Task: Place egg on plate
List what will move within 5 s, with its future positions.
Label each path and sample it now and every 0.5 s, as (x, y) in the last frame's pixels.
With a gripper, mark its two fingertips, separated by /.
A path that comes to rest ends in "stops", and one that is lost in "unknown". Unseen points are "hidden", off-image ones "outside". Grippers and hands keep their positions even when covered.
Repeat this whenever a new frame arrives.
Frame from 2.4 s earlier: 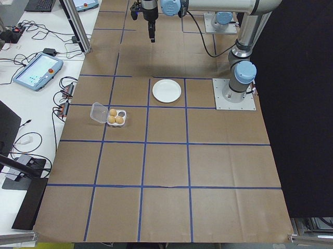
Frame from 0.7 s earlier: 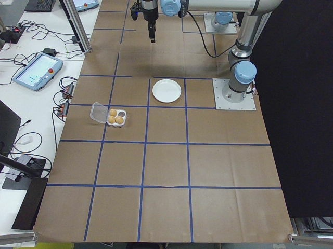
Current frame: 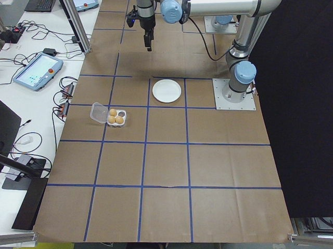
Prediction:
brown egg: (120, 120) (120, 120) (120, 120) hidden hidden (120, 120) (120, 120) (120, 120) (120, 120) (119, 118) (121, 113)
robot gripper: (149, 51)/(149, 47) (140, 82)/(139, 77) (131, 113)/(130, 107) (123, 124)/(123, 117) (118, 126)/(120, 119) (115, 125)/(118, 118) (115, 125)/(117, 119) (115, 125)/(117, 119) (115, 124)/(117, 120) (115, 122)/(116, 118) (117, 117)/(119, 113)

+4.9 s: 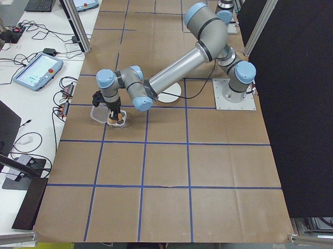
brown egg: (119, 117) (129, 103) (139, 90) (150, 89) (161, 89) (159, 89) (156, 89) hidden hidden hidden hidden
robot gripper: (114, 120)/(116, 116) (126, 107)/(127, 103) (137, 94)/(138, 89) (148, 92)/(149, 87) (160, 91)/(161, 86) (153, 97)/(153, 92) (139, 104)/(141, 100) (121, 113)/(125, 109) (114, 116)/(122, 111) (109, 119)/(119, 114) (105, 121)/(117, 115)

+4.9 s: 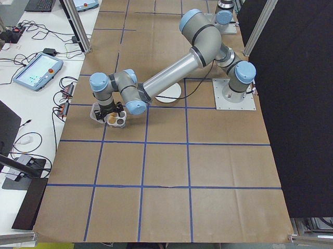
brown egg: (111, 120) (111, 120) (111, 120) (111, 120) (110, 121) (123, 111) (138, 99) (151, 90) (159, 90) (162, 91) (162, 92)
robot gripper: (105, 121)/(118, 115) (105, 121)/(117, 116) (105, 121)/(116, 117) (106, 121)/(115, 117) (105, 121)/(114, 118) (118, 112)/(126, 108) (133, 101)/(139, 97) (146, 93)/(151, 88) (154, 94)/(158, 89) (152, 96)/(154, 91) (134, 103)/(137, 98)

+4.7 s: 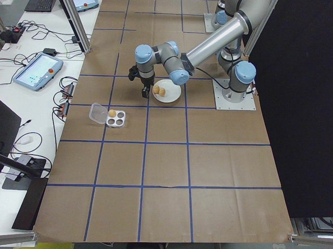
robot gripper: (145, 98)/(147, 93) (127, 107)/(128, 102) (119, 113)/(120, 107) (114, 117)/(115, 111) (111, 118)/(112, 113) (112, 116)/(113, 112) (120, 108)/(120, 104) (138, 94)/(137, 90) (155, 88)/(154, 84) (169, 83)/(168, 80) (165, 82)/(163, 78)

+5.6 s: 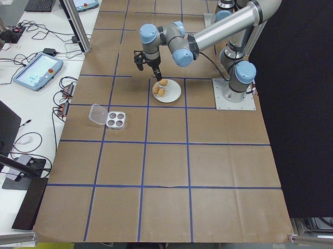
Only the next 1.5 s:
robot gripper: (160, 81)/(158, 77) (157, 68)/(156, 63) (154, 54)/(154, 50) (152, 41)/(152, 37)

